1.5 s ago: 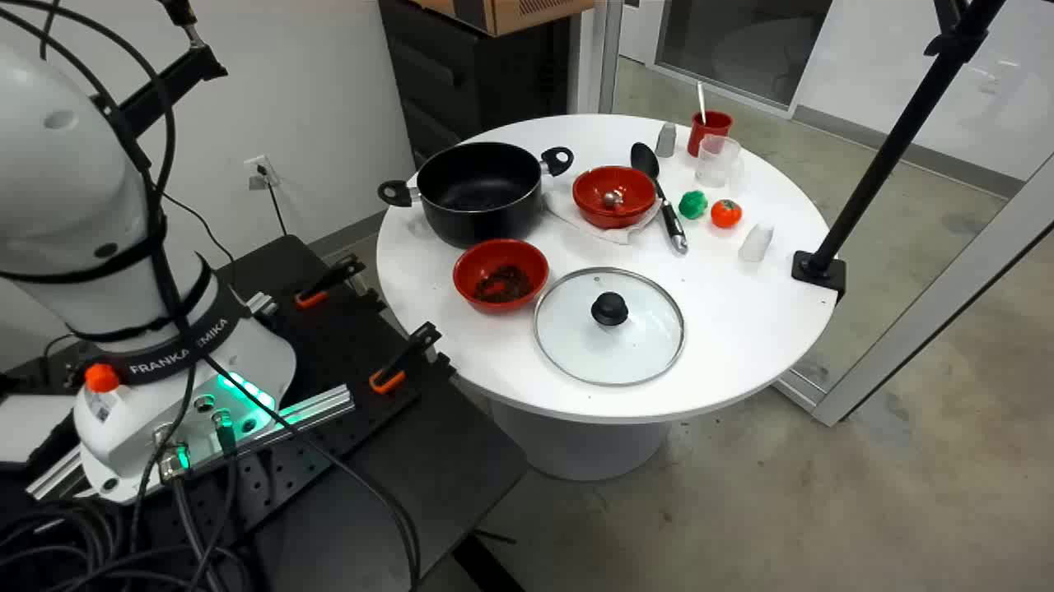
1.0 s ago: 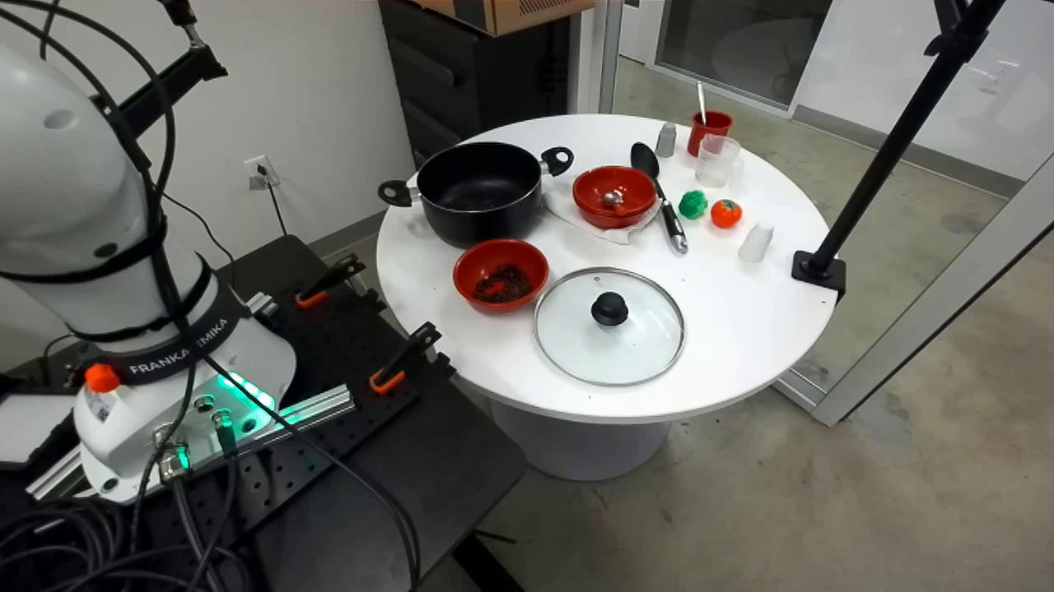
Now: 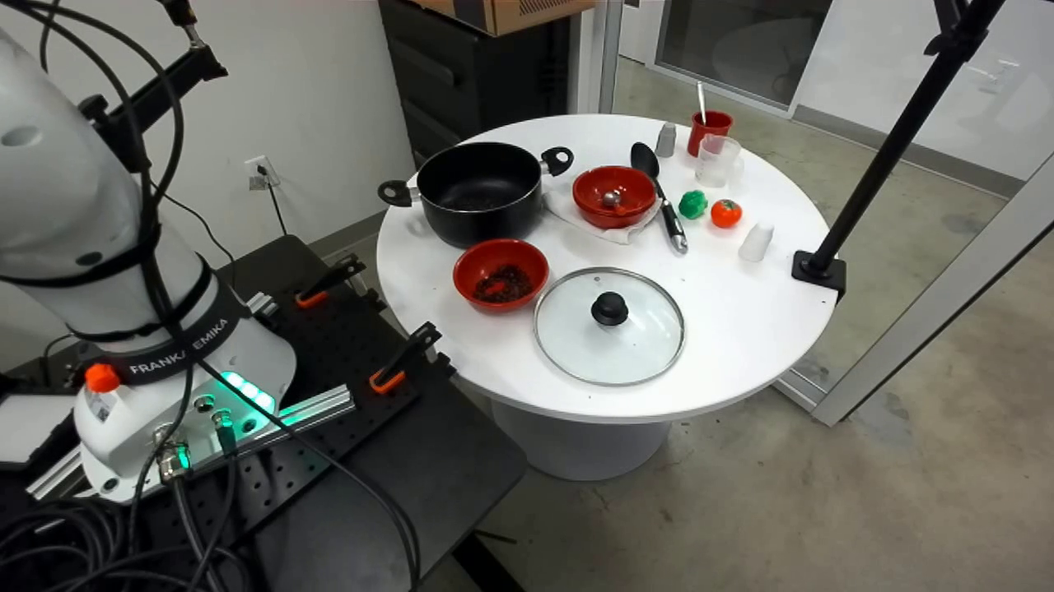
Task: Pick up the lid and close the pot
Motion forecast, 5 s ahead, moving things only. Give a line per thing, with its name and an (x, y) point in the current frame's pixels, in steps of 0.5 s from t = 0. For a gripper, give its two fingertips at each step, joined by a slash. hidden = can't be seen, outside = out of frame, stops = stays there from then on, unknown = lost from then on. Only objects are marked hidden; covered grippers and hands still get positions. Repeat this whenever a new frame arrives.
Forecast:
gripper: outside (566, 90)/(524, 72) (577, 173)/(537, 153) (569, 242)/(527, 223) (580, 273)/(539, 241) (595, 257)/(556, 220) (594, 256)/(557, 224) (600, 283)/(566, 248) (606, 307)/(576, 270) (616, 311)/(590, 274) (621, 315)/(597, 278)

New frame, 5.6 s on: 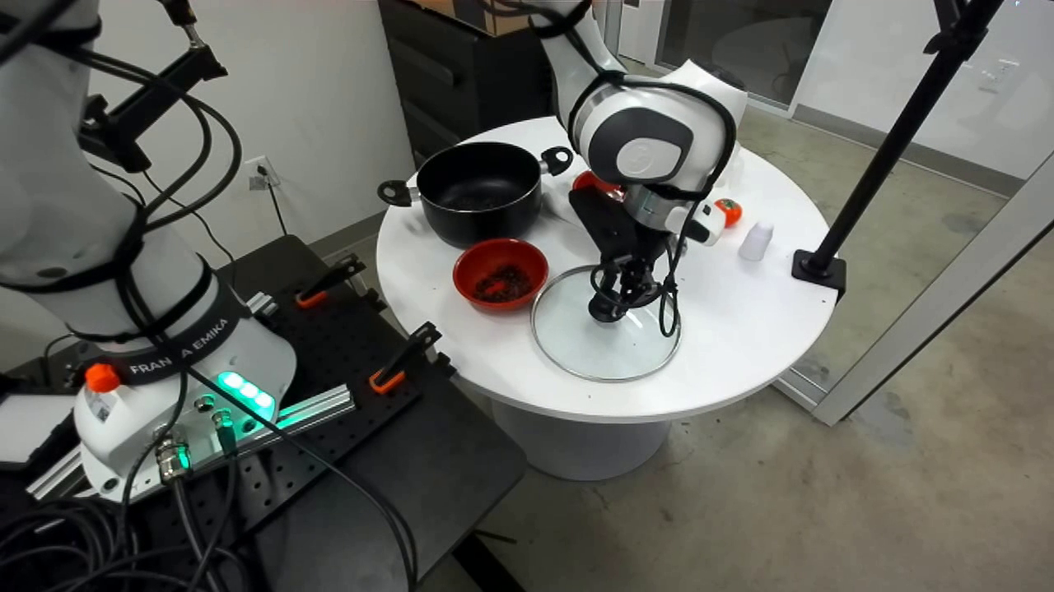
glass lid with black knob: (606, 321) (613, 308) (621, 295) (626, 279) (602, 215) (578, 152) (545, 115) (505, 134) (479, 151) (468, 157) (474, 163)
gripper: (616, 315)/(605, 295) (614, 315)/(602, 296) (620, 308)/(608, 288) (638, 271)/(625, 251) (646, 218)/(629, 199) (606, 133)/(584, 119) (561, 94)/(538, 82) (521, 120)/(498, 109) (495, 135)/(472, 127) (484, 141)/(461, 133) (488, 150)/(466, 142)

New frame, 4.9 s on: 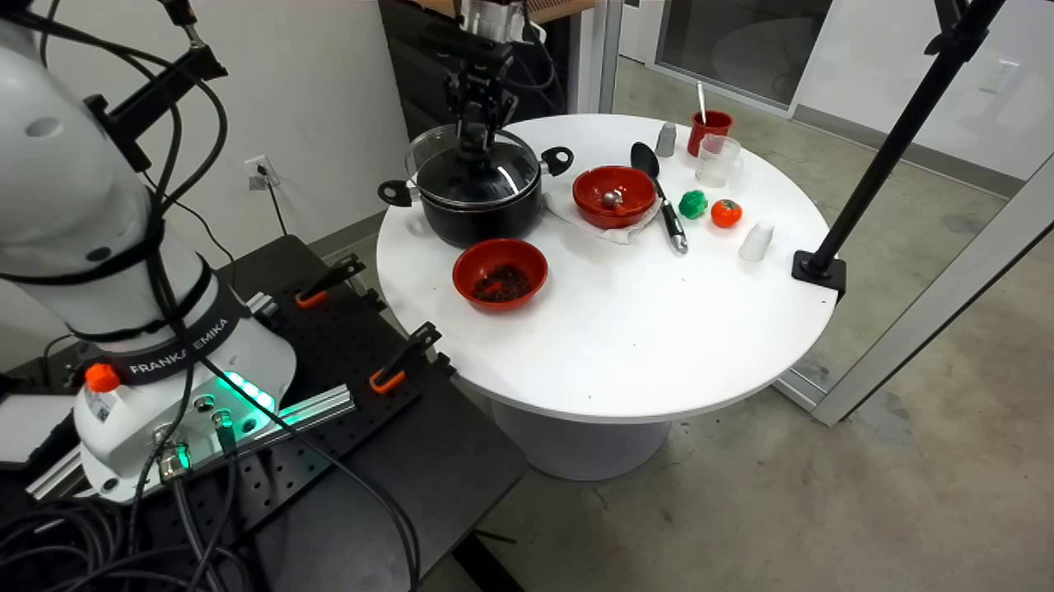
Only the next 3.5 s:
gripper: (486, 149)/(465, 142) (493, 151)/(472, 144) (493, 152)/(472, 145) (492, 157)/(471, 151) (492, 159)/(471, 155) (499, 160)/(467, 153) (504, 159)/(465, 151) (515, 138)/(473, 130)

